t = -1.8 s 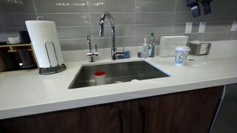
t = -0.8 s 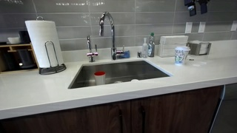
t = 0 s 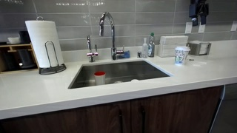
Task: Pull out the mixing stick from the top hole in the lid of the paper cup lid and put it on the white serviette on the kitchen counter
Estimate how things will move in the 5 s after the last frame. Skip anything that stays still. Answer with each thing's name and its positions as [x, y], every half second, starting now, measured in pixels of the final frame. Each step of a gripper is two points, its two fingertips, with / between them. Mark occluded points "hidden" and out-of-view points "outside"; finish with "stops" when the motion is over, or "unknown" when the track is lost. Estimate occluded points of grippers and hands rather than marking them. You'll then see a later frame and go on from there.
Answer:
gripper: [203, 25]/[196, 26] [204, 34]/[197, 36] [203, 34]/[196, 36] [195, 40]/[188, 42] [190, 45]/[185, 47] [190, 45]/[186, 46] [189, 47]/[186, 47] [189, 47]/[187, 48] [189, 46]/[187, 46] stops

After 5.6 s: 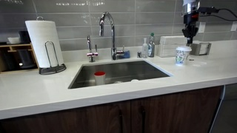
wooden mixing stick: [187, 50] [188, 46] [190, 42] [191, 38] [193, 33] [191, 30] [190, 29] [190, 33] [193, 36] [194, 38] [195, 42]
gripper: [190, 44]/[190, 44] [191, 39]/[190, 39] [193, 34]/[192, 34] [194, 30]/[193, 30] [195, 25]/[195, 25] [194, 21]/[194, 21] [195, 19]/[194, 19] [195, 26]/[194, 26] [201, 30]/[200, 30] [201, 32]/[200, 32] [201, 37]/[201, 37]

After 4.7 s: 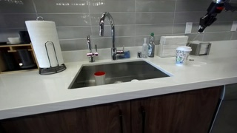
wooden mixing stick: [194, 39] [195, 44] [192, 46] [188, 50] [186, 55] [187, 58] [187, 59] [189, 60] [190, 62] stops
gripper: [201, 32]/[200, 32] [202, 38]/[202, 38] [199, 42]/[199, 42] [195, 45]/[194, 45] [193, 51]/[193, 51] [194, 54]/[193, 54] [195, 55]/[193, 56] [204, 49]/[200, 51] [216, 50]/[210, 52] [231, 33]/[222, 36] [234, 15]/[223, 17]

